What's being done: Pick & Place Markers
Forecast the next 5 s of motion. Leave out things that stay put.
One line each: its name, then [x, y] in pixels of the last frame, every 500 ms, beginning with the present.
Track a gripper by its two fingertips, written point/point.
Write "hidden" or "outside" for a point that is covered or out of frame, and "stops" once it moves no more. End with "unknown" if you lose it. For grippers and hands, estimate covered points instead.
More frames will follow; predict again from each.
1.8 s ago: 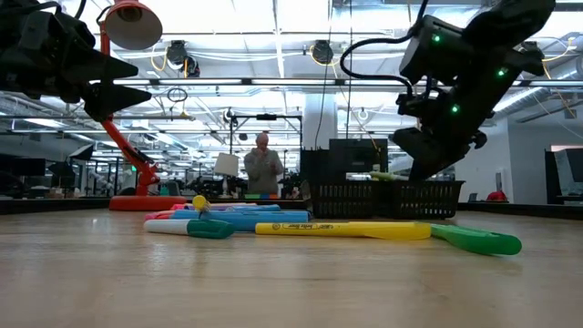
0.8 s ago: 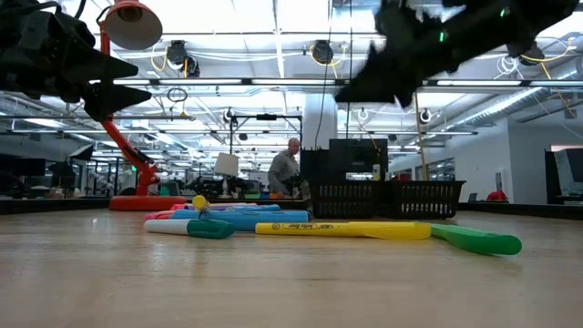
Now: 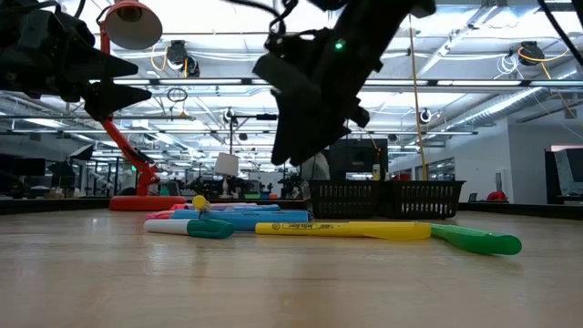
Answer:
white marker with blue cap: [279, 215] [279, 215] [279, 215] [279, 215] [291, 217] [316, 132] [385, 125] [405, 175] hidden hidden hidden
robot's right gripper: [275, 169]/[291, 169] [290, 190]/[308, 193] [294, 207]/[315, 210] [312, 260]/[331, 258] [320, 252]/[322, 251] [320, 124]/[320, 125] [419, 134]/[420, 134] [413, 178]/[415, 179] [398, 165]/[409, 168] [395, 58]/[396, 76] outside/[415, 3]

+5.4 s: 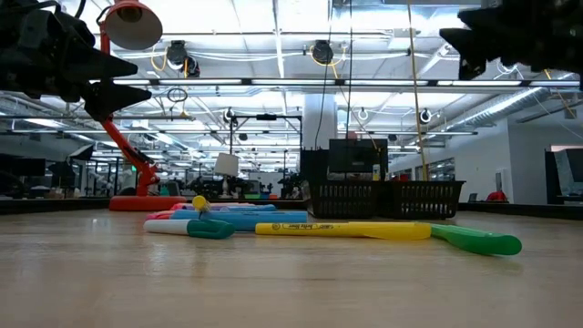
robot's left gripper: [151, 95]/[138, 70] [151, 95]/[138, 70] [151, 95]/[138, 70] [153, 80]/[138, 53] [151, 56]/[143, 29] [152, 74]/[152, 50] [164, 149]/[181, 145] [194, 184]/[217, 185] [201, 206]/[223, 211] [196, 221]/[208, 223] [206, 215]/[211, 216]
robot's right gripper: [460, 17]/[445, 31] [446, 68]/[440, 77] [446, 92]/[439, 99] stops

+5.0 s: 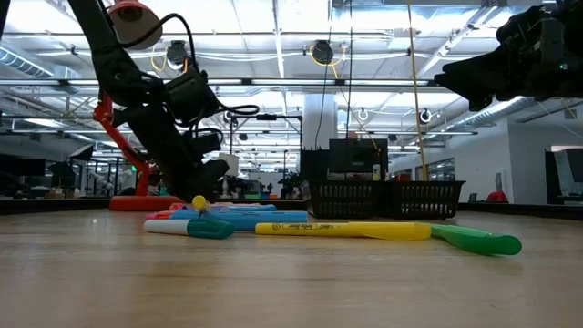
pale yellow highlighter: [201, 208] [233, 153] [278, 92] [317, 112] [330, 150] hidden hidden hidden hidden hidden hidden
robot's left gripper: [206, 215]/[211, 216] [245, 151]/[249, 149] [285, 73]/[288, 68] [334, 127]/[338, 122] [333, 147]/[342, 139] [347, 111]/[357, 95] [325, 11]/outside [226, 133]/[234, 133] [197, 188]/[208, 190] [228, 179]/[235, 179] [226, 196]/[235, 199]

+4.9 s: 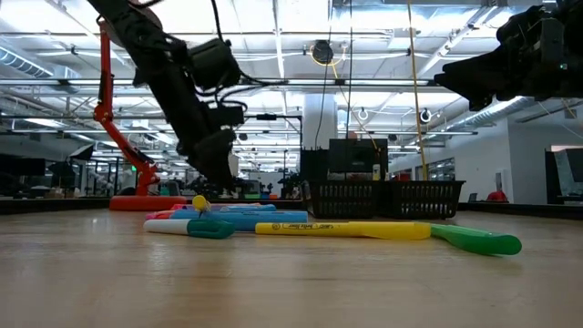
orange highlighter: [202, 209] [220, 209] [224, 209] [246, 170] [309, 120] [332, 149] hidden hidden hidden hidden hidden
blue highlighter: [240, 210] [264, 210] [277, 211] stops
robot's left gripper: [226, 188]/[234, 191] [223, 209]/[233, 214] [221, 217]/[224, 218] [242, 168]/[245, 168] [312, 118]/[316, 115] [323, 152]/[334, 146] [328, 143]/[338, 136] [282, 134]/[285, 131] [208, 183]/[212, 185] [210, 203]/[217, 205] [229, 196]/[237, 199]

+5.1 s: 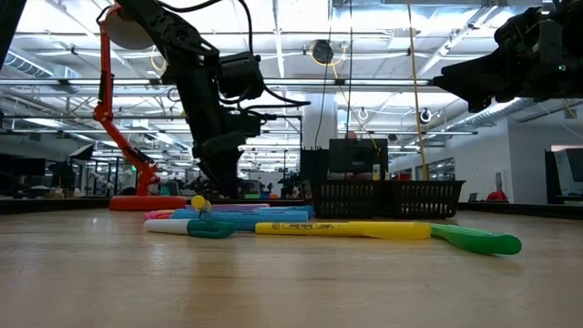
pink highlighter: hidden hidden hidden hidden hidden hidden hidden [239, 188] [268, 132] [292, 111] [317, 101]
robot's left gripper: [230, 196]/[237, 199] [231, 197]/[237, 199] [233, 196]/[236, 199] [235, 195]/[239, 198] [232, 218]/[236, 223] [231, 222]/[235, 226] [231, 225]/[232, 226] [247, 184]/[249, 185] [279, 129]/[281, 128] [307, 89]/[309, 87] [325, 85]/[327, 82]

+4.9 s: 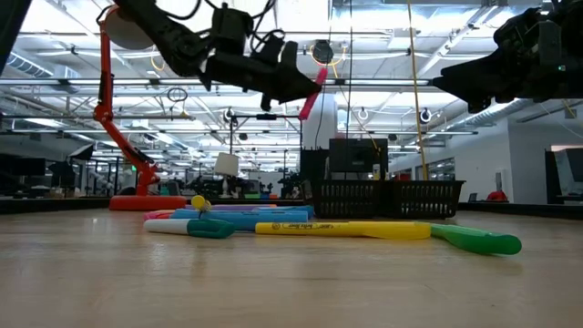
pink highlighter: [313, 94] [333, 128] [328, 142] hidden hidden hidden hidden hidden hidden hidden hidden
robot's left gripper: [319, 90]/[321, 87] [338, 125]/[341, 122] [331, 139]/[335, 136] [326, 141]/[337, 135] [331, 117]/[339, 109] [261, 145]/[265, 141] [240, 184]/[244, 183] [239, 198]/[243, 198] stops

